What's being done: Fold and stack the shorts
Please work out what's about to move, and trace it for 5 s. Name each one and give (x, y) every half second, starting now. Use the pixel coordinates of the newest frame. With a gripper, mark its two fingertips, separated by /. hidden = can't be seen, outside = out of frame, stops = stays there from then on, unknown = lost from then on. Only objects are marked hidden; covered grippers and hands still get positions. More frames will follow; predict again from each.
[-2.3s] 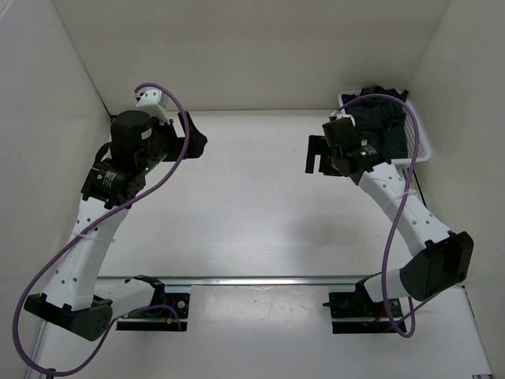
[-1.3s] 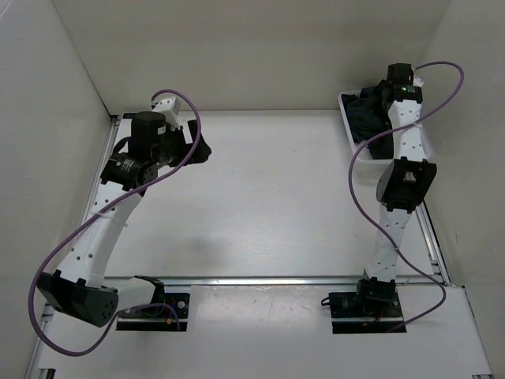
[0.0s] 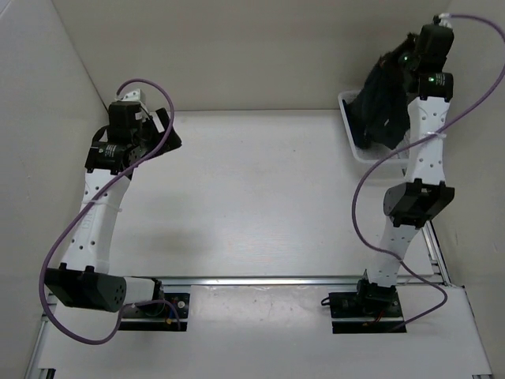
dark shorts: (382, 101) (315, 147) (266, 217) (265, 218) (265, 218) (266, 218) (265, 212) (244, 183) (230, 159) (239, 187) (247, 212)
robot's left gripper: (154, 149)/(179, 140) (149, 164)/(175, 153) (176, 180)/(202, 172) (201, 237)/(225, 230) (215, 227)/(215, 227) (198, 231)/(222, 223) (211, 229)/(211, 229) (166, 134)/(166, 134) (110, 135)/(110, 135) (125, 107)/(125, 107) (174, 146)/(194, 140)
robot's right gripper: (381, 60)/(381, 60) (318, 74)/(318, 74) (302, 163)/(327, 169) (307, 198)/(327, 205) (292, 168)/(312, 174) (300, 173)/(300, 173) (301, 169)/(301, 169) (308, 137)/(308, 137) (336, 129)/(336, 129) (349, 119)/(349, 119) (303, 156)/(328, 156)

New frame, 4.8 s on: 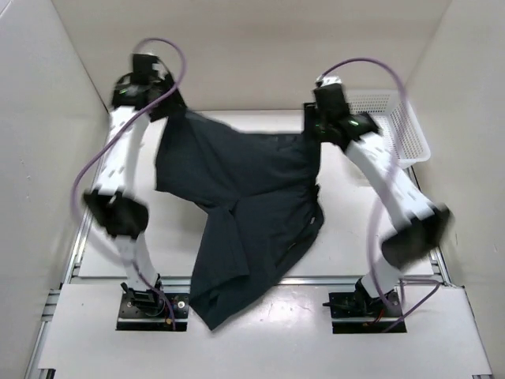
dark shorts: (243, 207) (251, 216) (251, 216) (251, 216) (246, 214) (234, 212) (234, 213) (237, 209) (241, 203) stops
robot's left gripper: (166, 114)/(184, 106) (194, 172)/(201, 171) (222, 250)/(234, 251) (228, 248)/(228, 248) (212, 234)/(212, 234) (168, 202)/(174, 198) (167, 201)/(180, 192) (187, 174)/(199, 169) (186, 157)/(205, 149) (181, 227)/(199, 217) (193, 227)/(203, 220)
robot's right gripper: (307, 134)/(326, 133) (317, 175)/(335, 178) (317, 230)/(338, 239) (314, 231)/(336, 242) (317, 232)/(317, 232) (319, 228)/(319, 228) stops

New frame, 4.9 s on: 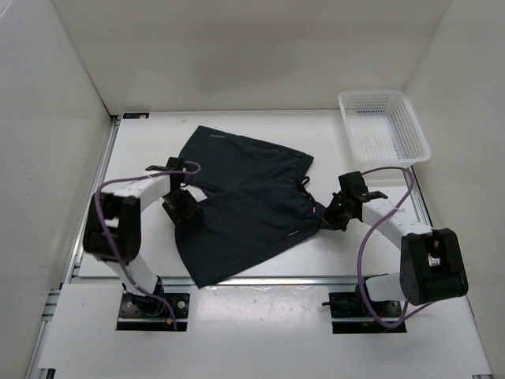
dark shorts: (241, 203) (242, 193) (239, 189) (240, 189) (243, 186) (251, 187) (249, 178) (250, 173) (249, 175) (250, 175) (256, 172)
robot's left gripper: (191, 231)/(202, 223) (197, 193)/(207, 188) (173, 212)/(193, 201) (181, 254)/(197, 241) (189, 236)/(189, 236) (179, 218)/(179, 218) (191, 141)/(191, 141) (209, 128)/(212, 127) (183, 120)/(197, 114) (182, 184)/(201, 174) (200, 164)/(200, 164)
robot's right gripper: (319, 226)/(319, 226) (316, 228)/(316, 228) (309, 228)/(309, 228) (309, 227)/(309, 227) (313, 227)/(313, 227) (319, 234)/(319, 234) (317, 191)/(317, 191) (319, 168)/(328, 173) (317, 189)/(335, 200) (303, 201)/(321, 214) (310, 201)/(310, 201)

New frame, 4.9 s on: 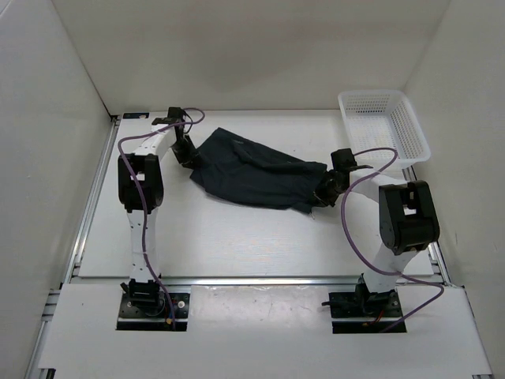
dark shorts: (255, 173) (258, 170) (251, 199) (249, 208) (249, 208) (249, 208) (249, 207) (249, 202) (249, 200) (257, 199) (263, 197)
robot's left gripper: (196, 169)/(199, 167) (199, 166)/(199, 166) (185, 212)/(186, 212) (176, 176)/(192, 170) (201, 180)/(210, 178) (197, 177)/(211, 173) (204, 174)/(204, 174) (199, 153)/(216, 147) (174, 190)/(190, 183) (191, 195)/(202, 190) (203, 202)/(214, 197)
robot's right gripper: (308, 203)/(310, 204) (319, 199)/(319, 199) (323, 220)/(329, 223) (321, 214)/(342, 223) (323, 211)/(342, 219) (324, 210)/(344, 218) (324, 210)/(343, 218) (318, 207)/(341, 218) (314, 214)/(323, 219) (326, 212)/(326, 212) (312, 172)/(312, 172)

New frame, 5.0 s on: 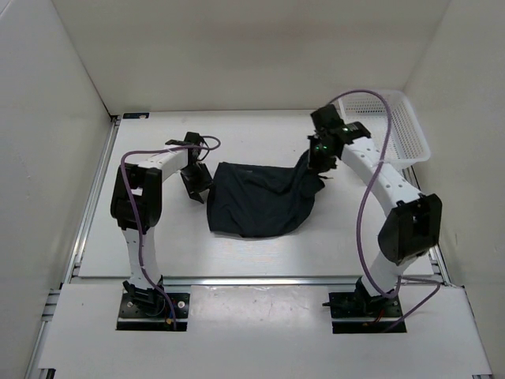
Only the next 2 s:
dark shorts: (263, 197) (244, 199) (241, 199) stops
robot's left gripper: (203, 202)/(214, 197) (203, 202)/(214, 197) (191, 200)/(204, 193) (214, 172)/(227, 170) (220, 202)/(230, 201)
robot's right gripper: (311, 172)/(312, 172) (234, 180)/(242, 178) (273, 179)/(277, 179) (297, 200)/(297, 200) (307, 198)/(310, 199)

